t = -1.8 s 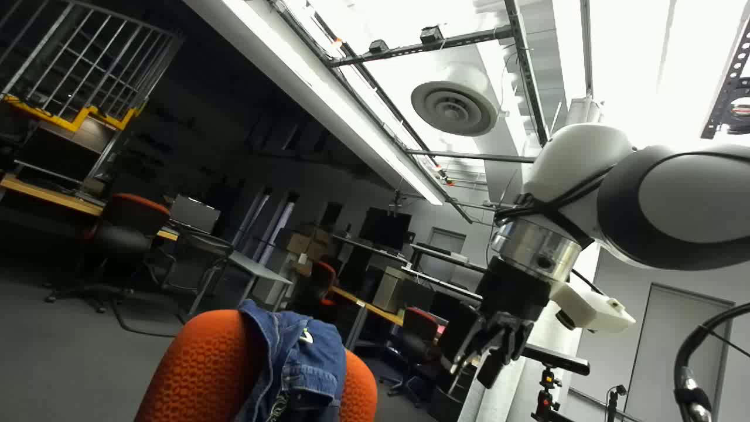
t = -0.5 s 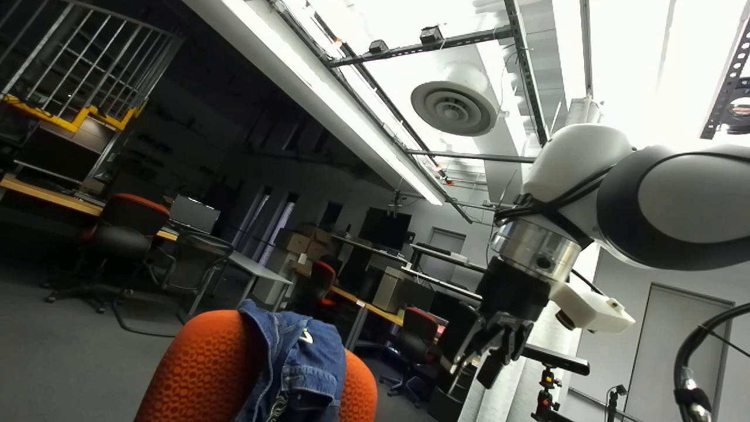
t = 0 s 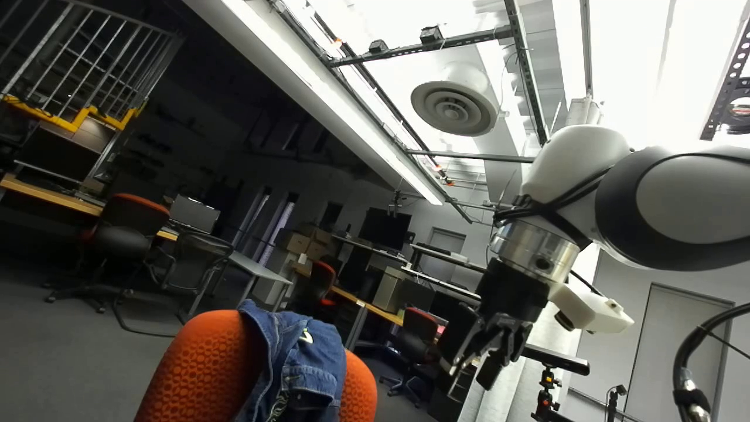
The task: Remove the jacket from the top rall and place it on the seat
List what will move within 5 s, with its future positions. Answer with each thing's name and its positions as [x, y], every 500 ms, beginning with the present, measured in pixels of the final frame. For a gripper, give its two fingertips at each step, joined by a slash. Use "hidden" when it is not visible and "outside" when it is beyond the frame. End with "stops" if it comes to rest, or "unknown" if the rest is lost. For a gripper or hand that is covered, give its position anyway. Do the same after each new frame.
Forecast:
gripper: [482, 382]/[444, 386] [411, 330]/[368, 327] [404, 328]/[360, 324] [402, 342]/[359, 339] [381, 366]/[341, 363] [338, 364]/[298, 359] [330, 364]/[290, 359] [320, 365]/[280, 358] [310, 362]/[271, 353] [294, 354]/[254, 346] [295, 352]/[257, 344]

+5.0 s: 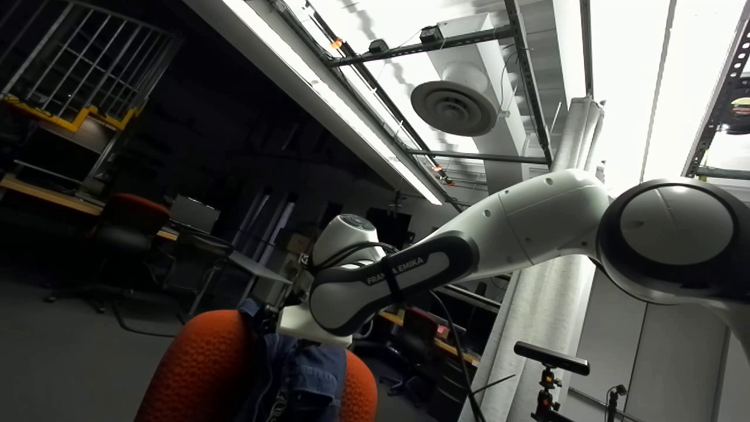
blue denim jacket: [295, 370] [295, 372] [295, 373] [295, 367] [294, 349] [286, 334] [273, 328] [284, 323] [314, 309] [311, 299] [309, 288]
orange office chair: [258, 377] [258, 377] [258, 377] [258, 377] [258, 377] [258, 377] [257, 377] [255, 377] [249, 377] [244, 377] [239, 377]
gripper: [295, 352]/[257, 344] [288, 357]/[261, 352] [284, 352]/[279, 351] [296, 326]/[293, 325] [319, 273]/[316, 271] [325, 225]/[322, 223] [318, 211]/[315, 208] [349, 214]/[347, 211] [387, 180]/[386, 176] [408, 157]/[406, 154] [406, 137]/[404, 133]

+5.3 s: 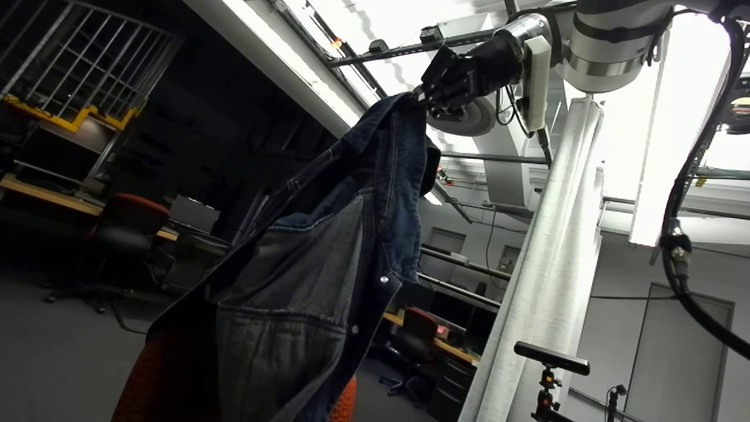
blue denim jacket: [307, 281] [271, 312] [235, 342] [201, 370] [198, 370] stops
gripper: [406, 117]/[405, 112] [384, 164]/[382, 161] [361, 330]/[358, 329] outside outside outside [326, 408]/[282, 413] [326, 357]/[285, 353] [302, 333]/[264, 324] [286, 324]/[249, 315] [275, 329]/[237, 321]

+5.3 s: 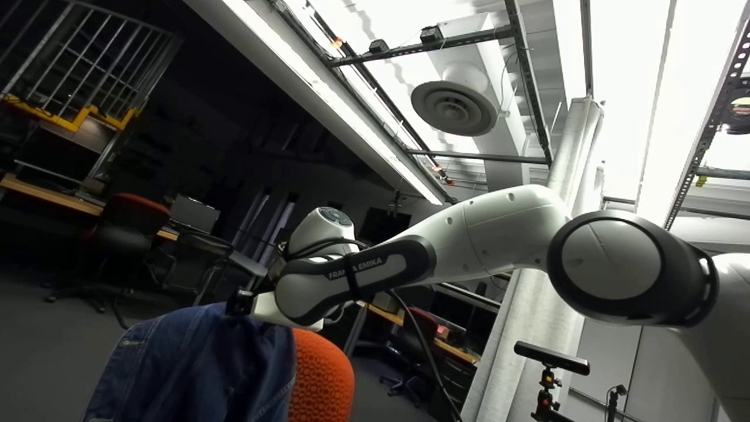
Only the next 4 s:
gripper: [261, 330]/[234, 325] [255, 325]/[250, 324] [254, 328]/[253, 327] [234, 364]/[232, 364] outside outside outside outside outside

